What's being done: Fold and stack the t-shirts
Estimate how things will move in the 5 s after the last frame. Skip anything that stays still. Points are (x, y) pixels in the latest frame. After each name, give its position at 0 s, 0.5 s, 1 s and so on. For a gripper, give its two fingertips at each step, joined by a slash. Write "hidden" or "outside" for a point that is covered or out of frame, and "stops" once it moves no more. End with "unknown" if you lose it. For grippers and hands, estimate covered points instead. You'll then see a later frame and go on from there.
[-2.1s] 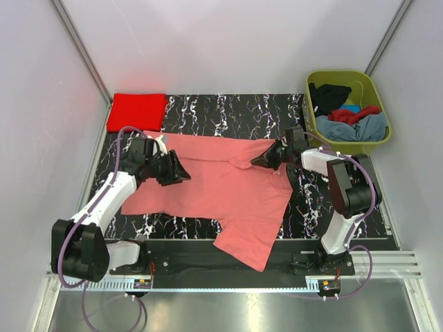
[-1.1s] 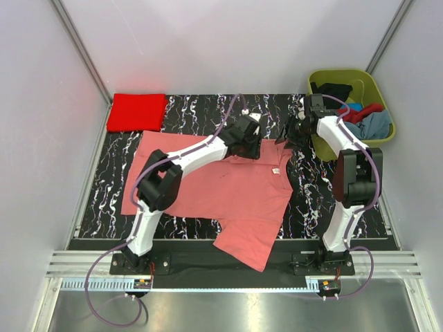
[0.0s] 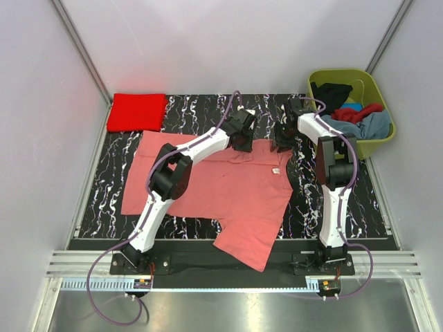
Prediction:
robot's left gripper: (246, 150)/(249, 150) (247, 150)/(248, 150) (247, 154)/(247, 154) (245, 151)/(246, 151) (247, 161)/(254, 161) (249, 163)/(255, 163) (250, 162)/(250, 162) (249, 162)/(255, 162) (250, 162)/(253, 162) (246, 163)/(246, 163) (246, 160)/(246, 160)
robot's right gripper: (272, 151)/(278, 152) (274, 151)/(274, 151) (277, 153)/(277, 153) (274, 162)/(274, 162) stops

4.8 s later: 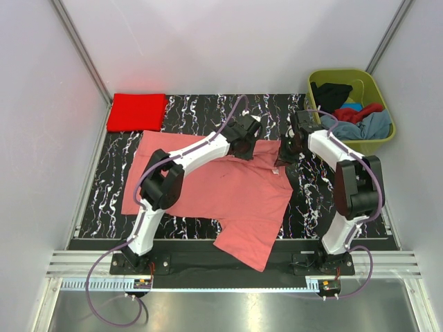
robot's left gripper: (248, 158)/(248, 158) (242, 162)/(242, 162) (241, 163)/(241, 163) (240, 153)/(240, 153) (239, 155)/(239, 155) (231, 147)/(236, 147) (237, 152)/(246, 154) (231, 153)/(236, 153) (226, 152)/(233, 152) (182, 133)/(188, 131) (162, 147)/(168, 145)
robot's right gripper: (276, 165)/(276, 165) (277, 169)/(277, 169) (276, 177)/(276, 177) (276, 168)/(276, 168) (277, 163)/(277, 163) (280, 158)/(280, 158) (279, 158)/(284, 158) (274, 153)/(279, 154) (271, 150)/(275, 151) (282, 149)/(282, 149) (284, 138)/(285, 138)

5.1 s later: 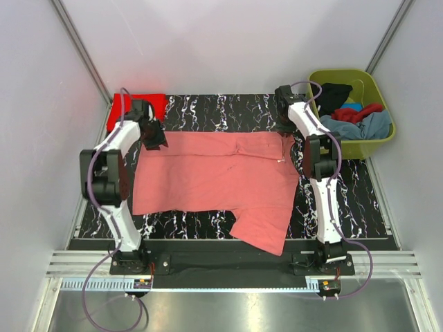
robot's left gripper: (159, 148)/(167, 145) (135, 194)/(144, 186) (134, 210)/(138, 204) (131, 215)/(135, 209) (133, 216)/(135, 212) (136, 211)/(136, 211) (138, 209)/(138, 209) stops
robot's right gripper: (284, 135)/(287, 136) (266, 137)/(282, 138) (261, 184)/(277, 188) (256, 186)/(271, 190) (261, 194)/(276, 199) (284, 212)/(293, 219) (283, 225)/(291, 231) (285, 218)/(292, 226) (285, 217)/(290, 224) (282, 219)/(283, 221) (288, 221)/(288, 221)

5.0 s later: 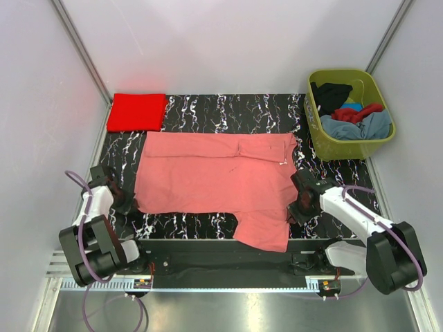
salmon pink t-shirt: (222, 180) (223, 178) (222, 172) (220, 164) (218, 160) stops
robot's left gripper: (137, 207)/(137, 207) (133, 206)/(133, 206) (132, 185)/(132, 185) (132, 169)/(132, 169) (135, 158)/(135, 158) (140, 156)/(140, 156) (141, 156)/(141, 156) (133, 154)/(140, 150) (171, 172)/(175, 170) (173, 176)/(175, 175) (170, 177)/(172, 176)
robot's right gripper: (289, 221)/(289, 221) (290, 203)/(290, 203) (284, 184)/(284, 184) (282, 164)/(282, 164) (283, 154)/(283, 154) (285, 155)/(285, 155) (284, 151)/(284, 151) (282, 144)/(293, 149) (237, 164)/(237, 164) (234, 174)/(234, 174) (233, 167)/(233, 167)

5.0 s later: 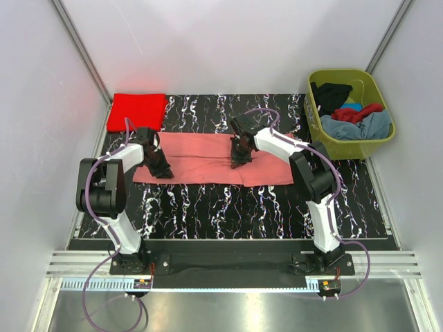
robot's left gripper: (170, 177)/(172, 176) (170, 177)/(172, 176) (170, 177)/(172, 176) (169, 178)/(171, 177) (169, 178)/(170, 177) (169, 178)/(170, 177) (169, 179)/(170, 178) (162, 171)/(166, 168) (153, 174)/(156, 172) (146, 176)/(148, 174) (160, 170)/(160, 170)
robot's right gripper: (233, 167)/(233, 167) (235, 163)/(235, 163) (237, 158)/(237, 158) (234, 161)/(234, 161) (233, 167)/(233, 167) (235, 160)/(235, 160) (236, 158)/(236, 158) (232, 157)/(240, 158) (268, 164)/(272, 167) (278, 173)/(283, 175) (270, 162)/(270, 162)

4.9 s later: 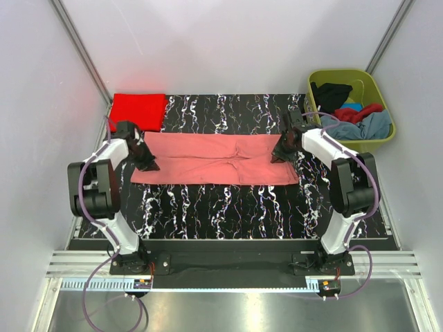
salmon pink t-shirt: (215, 160) (216, 158) (222, 153) (222, 158) (222, 163) (225, 165) (233, 166) (238, 167) stops
robot's left gripper: (158, 168)/(158, 168) (162, 177)/(162, 177) (181, 188)/(181, 188) (206, 211)/(206, 210) (194, 175)/(201, 174) (178, 190)/(183, 189) (198, 204)/(203, 203) (229, 207)/(234, 205) (235, 201)/(241, 199) (224, 197)/(230, 196) (191, 206)/(199, 203)
robot's right gripper: (272, 162)/(272, 162) (269, 165)/(269, 165) (271, 139)/(271, 139) (269, 129)/(270, 129) (270, 130)/(272, 130) (266, 129)/(266, 129) (261, 127)/(261, 127) (251, 120)/(251, 120) (245, 118)/(245, 118) (251, 119)/(252, 120) (259, 188)/(268, 192)

